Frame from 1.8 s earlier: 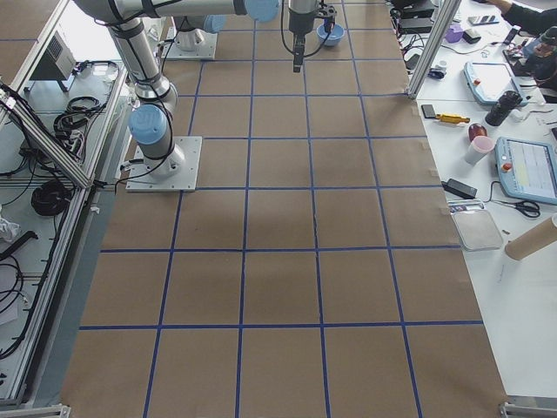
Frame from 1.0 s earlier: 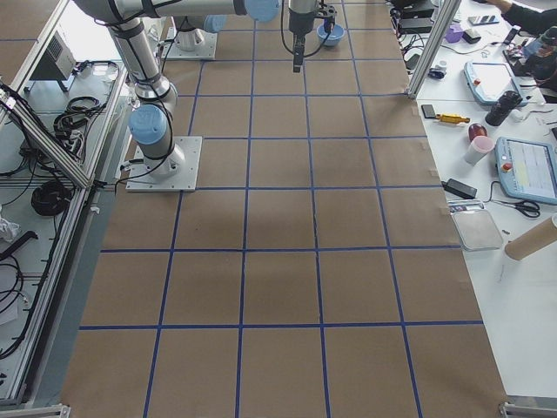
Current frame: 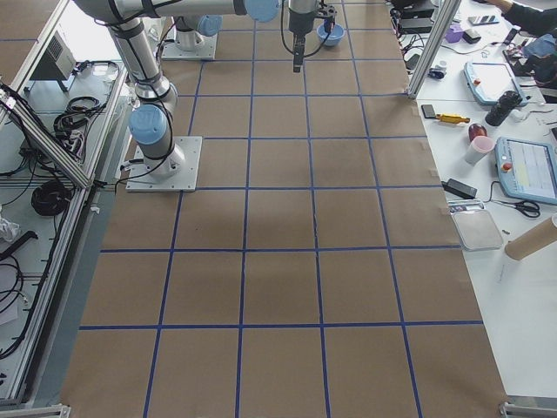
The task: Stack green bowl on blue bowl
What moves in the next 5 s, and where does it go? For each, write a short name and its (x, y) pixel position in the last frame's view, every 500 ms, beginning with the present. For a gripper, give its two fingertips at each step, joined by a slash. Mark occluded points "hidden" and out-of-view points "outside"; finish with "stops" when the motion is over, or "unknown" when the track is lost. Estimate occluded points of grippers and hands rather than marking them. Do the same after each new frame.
green bowl: hidden hidden (331, 9) (331, 13) (331, 23) (331, 29) stops
right gripper: outside outside (330, 4)/(330, 2) (330, 9)/(330, 6) (330, 18)/(330, 16) (331, 25)/(330, 20) outside outside outside outside outside

